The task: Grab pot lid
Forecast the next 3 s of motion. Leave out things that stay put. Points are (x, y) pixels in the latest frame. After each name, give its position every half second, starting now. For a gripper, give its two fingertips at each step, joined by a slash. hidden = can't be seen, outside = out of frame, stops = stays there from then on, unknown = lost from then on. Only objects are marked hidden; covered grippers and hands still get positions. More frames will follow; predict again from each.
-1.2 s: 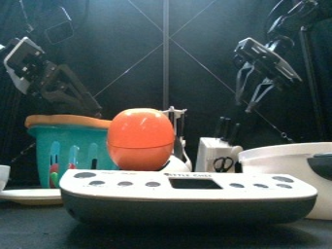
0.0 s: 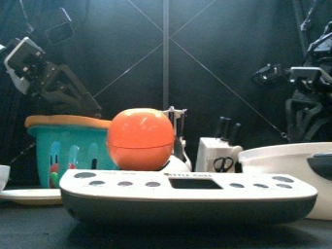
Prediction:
robot's right gripper: (291, 139)/(301, 147) (305, 166)/(314, 167) (295, 172)/(306, 172) (293, 177)/(304, 178) (291, 175)/(303, 176) (291, 172)/(305, 173) (295, 180)/(307, 179)

